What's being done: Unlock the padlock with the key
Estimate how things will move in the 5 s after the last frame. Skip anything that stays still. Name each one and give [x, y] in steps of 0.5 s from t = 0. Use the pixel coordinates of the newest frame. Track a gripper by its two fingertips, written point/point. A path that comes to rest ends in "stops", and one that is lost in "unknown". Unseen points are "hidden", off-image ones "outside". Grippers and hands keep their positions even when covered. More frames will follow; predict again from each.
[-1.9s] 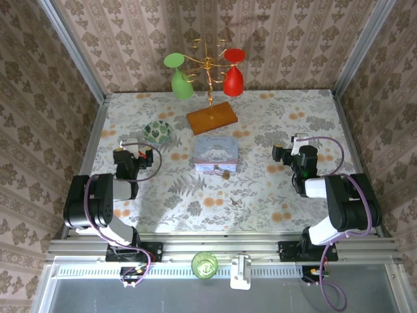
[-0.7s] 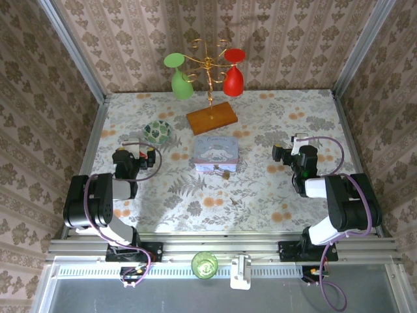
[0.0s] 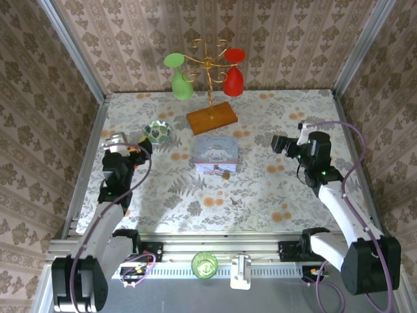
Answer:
small metal key: [233, 202] [233, 202] hidden hidden hidden hidden hidden hidden hidden hidden [233, 183]
robot's left gripper: [120, 143]/[143, 138] [162, 163]/[180, 162] [183, 181]/[202, 183] [181, 184]/[200, 183] [180, 186]/[198, 184] [182, 187]/[200, 185] [205, 186]/[217, 185] [223, 181]/[229, 180] [227, 181]/[229, 181] [227, 184]/[229, 183] [228, 180]/[228, 180]
robot's right gripper: [276, 136]/[298, 137] [240, 182]/[259, 177] [231, 205]/[243, 200] [230, 205]/[238, 202] [233, 203]/[236, 202] [232, 202]/[232, 202] [230, 194]/[230, 193] [230, 192]/[230, 192] [230, 192]/[230, 192] [230, 192]/[230, 192] [228, 192]/[241, 188]

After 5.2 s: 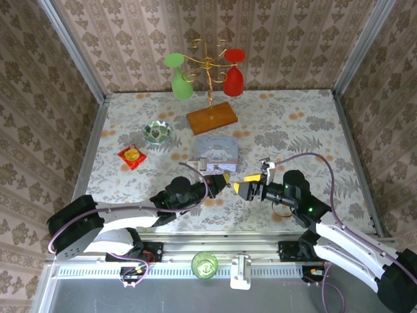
small metal key: [233, 183] [229, 184] [226, 184] [224, 182] [225, 181] [227, 181] [226, 182] [224, 183] [223, 184] [223, 184] [224, 181]
robot's left gripper: [228, 176]/[228, 176] [233, 176]/[233, 176] [227, 173]/[227, 174] [225, 170]/[225, 170] [225, 167]/[225, 168] [225, 169]/[225, 169] [216, 170]/[223, 173] [217, 172]/[224, 174] [221, 172]/[224, 173] [223, 172]/[223, 172] [225, 169]/[225, 169]
robot's right gripper: [235, 184]/[244, 179] [233, 184]/[236, 177] [227, 185]/[229, 181] [226, 183]/[227, 181] [226, 182]/[226, 181] [228, 183]/[228, 183] [229, 185]/[229, 185] [225, 186]/[225, 185] [224, 187]/[224, 187] [224, 186]/[226, 183] [224, 183]/[225, 181]

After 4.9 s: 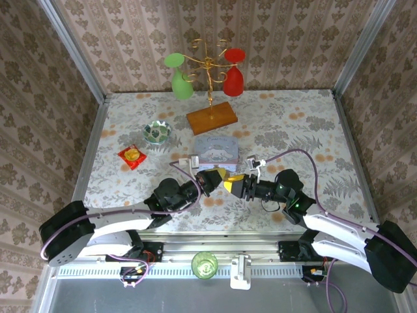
small metal key: [223, 181] [224, 179] [227, 182] [240, 181] [248, 180] [252, 181] [252, 181] [252, 183] [247, 185] [241, 176] [239, 151]
robot's left gripper: [224, 169]/[224, 169] [225, 167]/[225, 167] [209, 167]/[221, 169] [199, 179]/[218, 174] [211, 176]/[222, 170] [215, 179]/[223, 172] [220, 175]/[225, 170] [225, 172]/[225, 171] [221, 177]/[222, 177] [217, 179]/[219, 178] [216, 179]/[220, 176]
robot's right gripper: [224, 184]/[226, 181] [224, 181]/[224, 181] [228, 186]/[228, 186] [246, 184]/[246, 184] [252, 183]/[252, 183] [255, 185]/[255, 185] [255, 185]/[255, 185] [255, 186]/[255, 186] [248, 191]/[248, 191] [244, 185]/[244, 185] [245, 156]/[245, 157]

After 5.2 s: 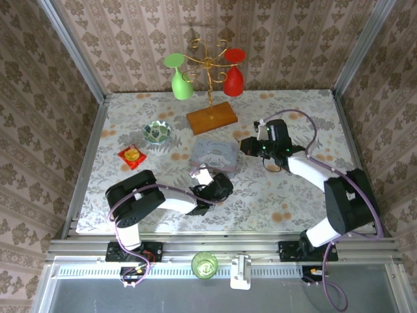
small metal key: [238, 142] [233, 136] [230, 132] [227, 135] [228, 132] [229, 130] [231, 131] [248, 131] [245, 170] [239, 193] [234, 193]
robot's right gripper: [240, 145]/[240, 145] [234, 140]/[235, 141] [230, 132]/[231, 132] [227, 135]/[227, 135] [230, 134]/[230, 134] [230, 134]/[230, 134] [233, 135]/[234, 135] [248, 134]/[248, 135] [253, 172]/[253, 172] [241, 198]/[241, 198] [233, 198]/[234, 198]

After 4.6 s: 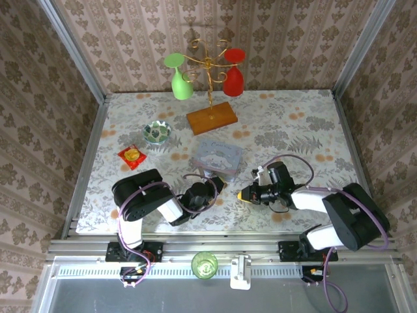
small metal key: [237, 193] [233, 193] [229, 192] [228, 191] [228, 191] [229, 191] stops
robot's right gripper: [238, 197]/[239, 197] [233, 198]/[233, 198] [230, 196]/[230, 196] [230, 195]/[230, 195] [231, 194]/[231, 194] [231, 195]/[231, 195] [230, 195]/[230, 195] [230, 193]/[230, 193] [231, 191]/[231, 191] [231, 188]/[231, 189] [228, 187]/[228, 187]

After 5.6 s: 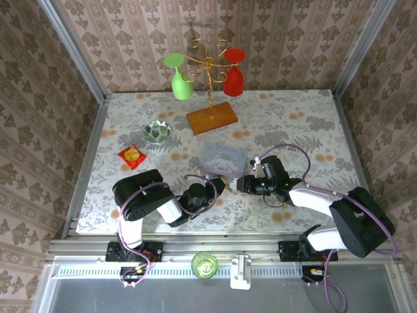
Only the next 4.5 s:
brass padlock: [225, 184] [224, 186] [223, 188] [222, 188] hidden [222, 189] [222, 189] [219, 190] stops
small metal key: [230, 189] [229, 192] hidden hidden hidden [227, 196] [226, 195] [223, 196] [221, 195] [220, 194]
robot's left gripper: [224, 181]/[225, 180] [223, 185]/[224, 184] [221, 184]/[222, 183] [222, 185]/[222, 184] [220, 185]/[221, 184] [221, 186]/[222, 186] [222, 186]/[223, 185] [218, 188]/[219, 187] [209, 189]/[213, 188] [207, 181]/[213, 181]
robot's right gripper: [236, 185]/[241, 186] [231, 194]/[237, 192] [232, 198]/[239, 193] [227, 200]/[233, 194] [225, 194]/[226, 193] [225, 197]/[226, 196] [226, 197]/[226, 196] [224, 199]/[224, 199] [222, 196]/[223, 196] [218, 196]/[221, 195]

